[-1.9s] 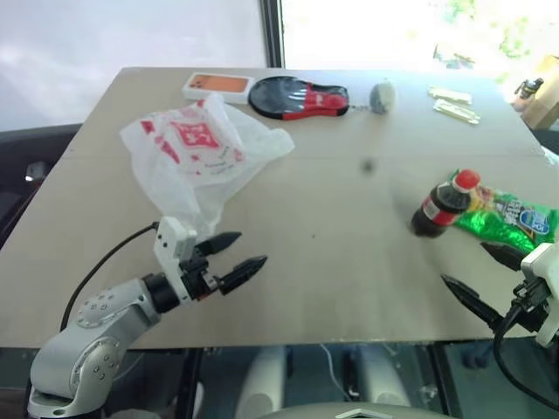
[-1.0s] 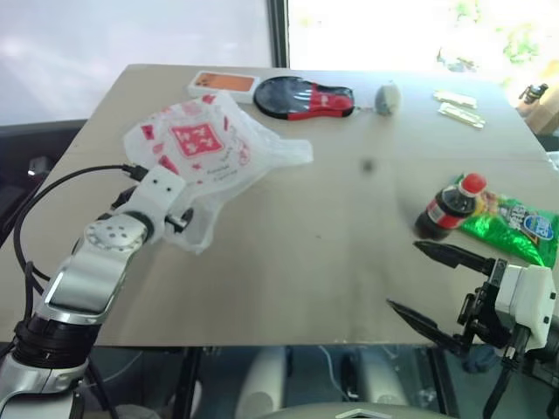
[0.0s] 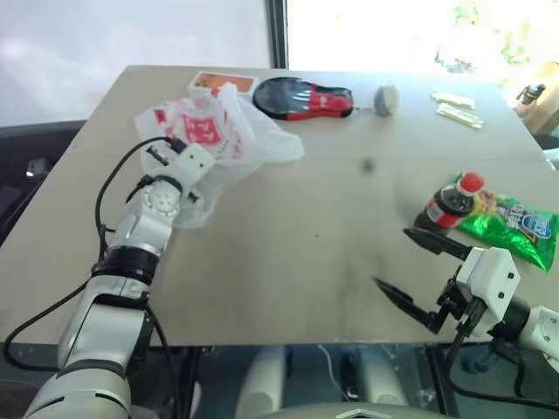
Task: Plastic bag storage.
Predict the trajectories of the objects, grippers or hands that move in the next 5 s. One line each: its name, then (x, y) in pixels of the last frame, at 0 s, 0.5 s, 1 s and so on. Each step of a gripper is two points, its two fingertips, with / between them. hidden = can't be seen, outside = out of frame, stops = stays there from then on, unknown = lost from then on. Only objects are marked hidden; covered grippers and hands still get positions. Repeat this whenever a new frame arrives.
white plastic bag with red print: (210, 147) (231, 140) (247, 144) (263, 148) (280, 156) (303, 163) (311, 167) (312, 170) (310, 169) (310, 161) (296, 158)
cola bottle with red cap: (447, 207) (445, 206) (420, 193) (395, 180) (343, 147) (321, 148) (322, 146) (330, 150) (341, 152) (333, 165) (322, 161)
green snack packet: (505, 222) (503, 220) (497, 217) (490, 213) (488, 211) (491, 213) (493, 214) (493, 214) (491, 212) stops
left gripper: (206, 150)/(211, 155) (217, 109)/(219, 113) (237, 108)/(240, 112) (258, 107)/(261, 111) (277, 105)/(281, 109) (270, 103)/(272, 107) (273, 123)/(282, 134) (287, 156)/(305, 179) (294, 151)/(304, 163) (283, 117)/(288, 121) (295, 127)/(299, 130)
right gripper: (372, 277)/(403, 230) (425, 241)/(472, 215) (396, 215)/(437, 191) (366, 189)/(403, 168) (312, 151)/(346, 128) (297, 150)/(328, 121) (299, 147)/(330, 115) (308, 154)/(340, 124) (318, 157)/(350, 128) (316, 164)/(337, 138) (304, 167)/(317, 142)

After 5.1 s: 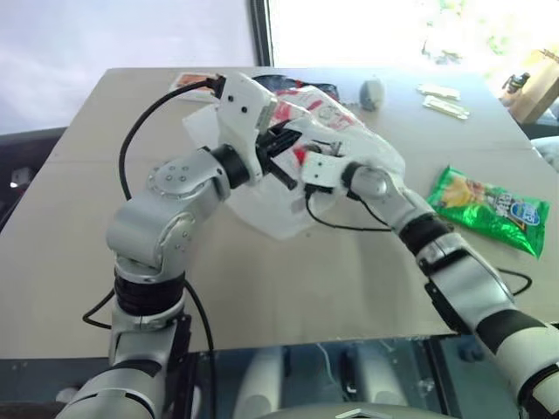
white plastic bag with red print: (293, 157) (296, 167) (303, 168) (302, 168) (303, 168) (302, 168) (291, 163) (289, 163) (299, 162) stops
cola bottle with red cap: (320, 160) (307, 165) (311, 165) (305, 165) (309, 165) (309, 164) (305, 163) (298, 154) (296, 147) (285, 146) (284, 147)
green snack packet: (488, 210) (490, 211) (499, 216) (486, 206) (457, 208) (336, 207) (311, 186) (294, 168) (291, 162) stops
left gripper: (299, 131)/(302, 134) (283, 130)/(285, 134) (287, 124)/(289, 129) (289, 123)/(293, 129) (282, 121)/(286, 127) (285, 124)/(289, 129) (292, 135)/(295, 140) (289, 138)/(293, 142) (279, 133)/(282, 136) (285, 132)/(288, 136) (286, 147)/(292, 159)
right gripper: (301, 168)/(313, 142) (311, 166)/(337, 121) (404, 194)/(437, 156) (468, 227)/(497, 204) (457, 220)/(467, 209) (348, 213)/(354, 203) (309, 189)/(315, 178) (285, 173)/(291, 157) (288, 166)/(292, 140) (337, 163)/(350, 137) (380, 146)/(384, 142)

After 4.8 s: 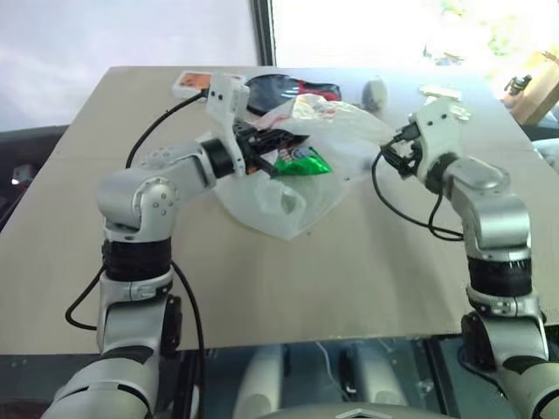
white plastic bag with red print: (300, 161) (292, 160) (280, 158) (273, 157) (272, 152) (282, 99) (333, 59) (348, 129) (367, 155) (367, 181) (370, 186)
cola bottle with red cap: (284, 147) hidden hidden hidden (273, 148) (307, 157) (357, 142) hidden hidden hidden hidden
green snack packet: (297, 161) (288, 158) (281, 157) (277, 157) (278, 153) (295, 115) (335, 84) (360, 134) (371, 147) (369, 170) (370, 172)
left gripper: (289, 133)/(293, 137) (282, 169)/(292, 192) (260, 198)/(279, 215) (264, 207)/(279, 213) (264, 187)/(270, 190) outside (223, 0)/(227, 0) (245, 74)/(248, 79) (251, 173)/(253, 175) (245, 173)/(254, 175) (256, 175)/(267, 181)
right gripper: (381, 147)/(384, 143) (380, 145)/(383, 141) (373, 147)/(376, 144) (361, 152)/(366, 148) (358, 144)/(362, 140) outside outside (439, 116)/(443, 112) (429, 185)/(432, 183) (408, 272)/(411, 267) (451, 277)/(469, 262)

